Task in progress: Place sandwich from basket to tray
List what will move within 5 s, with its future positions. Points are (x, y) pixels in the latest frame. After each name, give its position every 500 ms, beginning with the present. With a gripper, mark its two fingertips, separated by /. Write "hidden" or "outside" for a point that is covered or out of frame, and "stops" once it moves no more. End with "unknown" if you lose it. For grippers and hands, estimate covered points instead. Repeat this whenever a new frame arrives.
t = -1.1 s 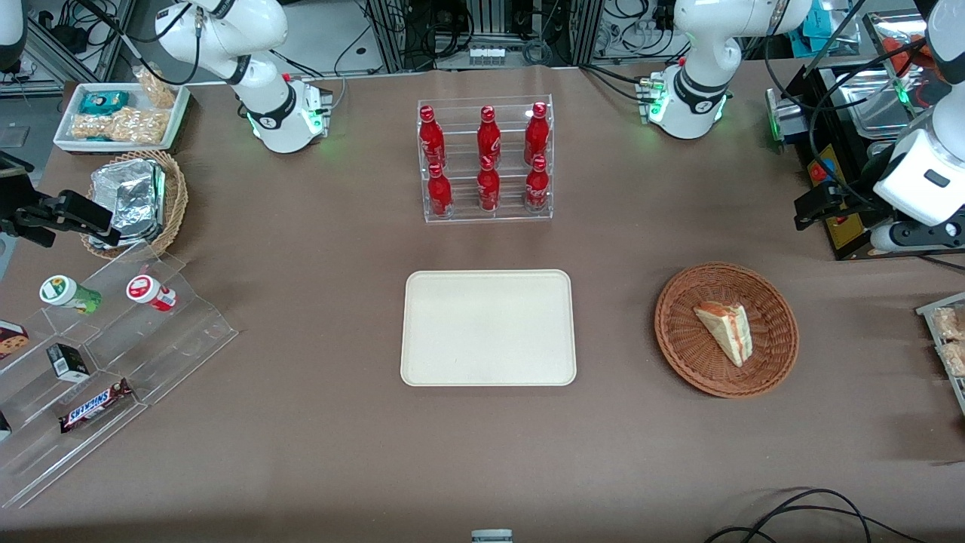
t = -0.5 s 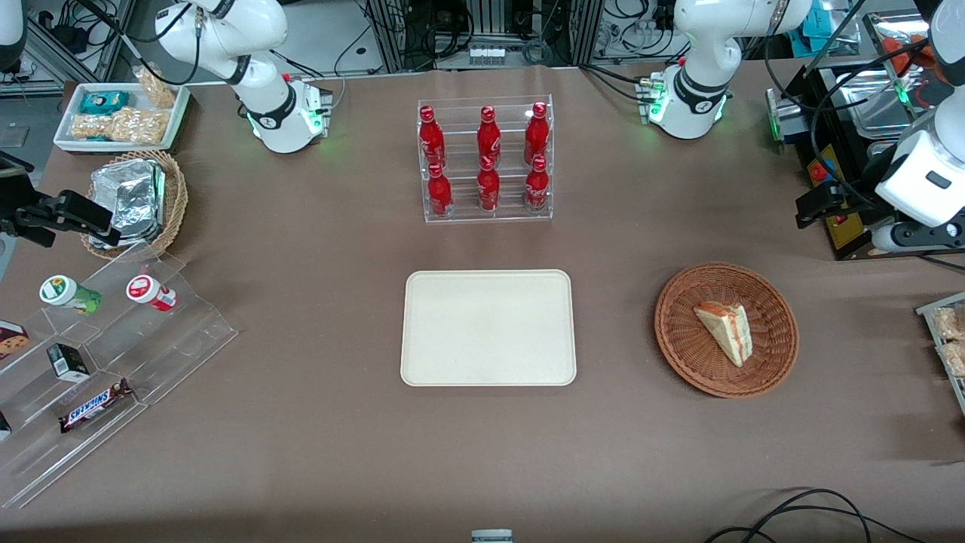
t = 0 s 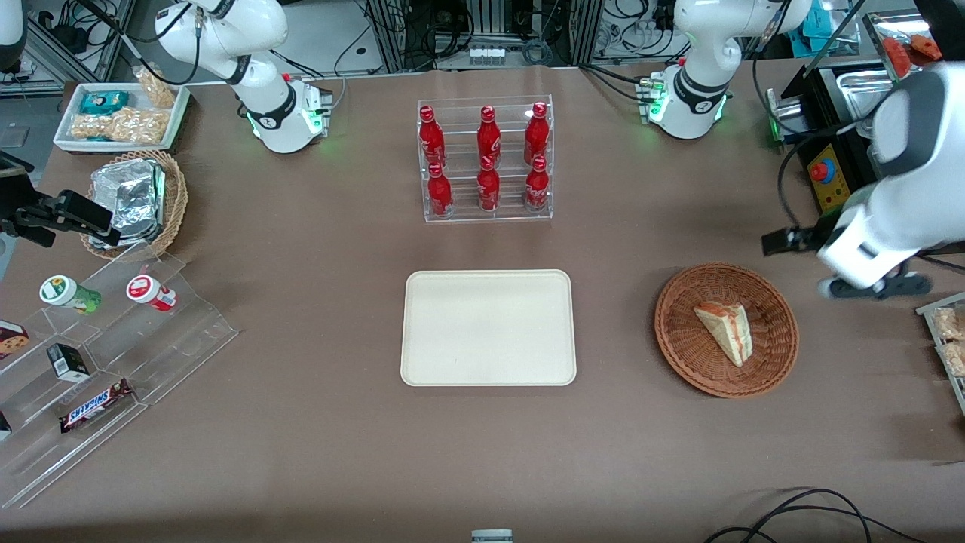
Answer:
triangular sandwich: (727, 330) (727, 330) (727, 330) (724, 327) (717, 319) (611, 332) (516, 337) (486, 332) stops
gripper: (768, 250)/(822, 246) (735, 292)/(779, 281) (723, 331)/(751, 303) (719, 326)/(734, 309) (723, 305)/(728, 301) (608, 314)/(615, 312) (514, 321)/(520, 320) (485, 316)/(493, 315) (463, 325)/(498, 317) (501, 283)/(549, 271) (611, 287)/(659, 274)

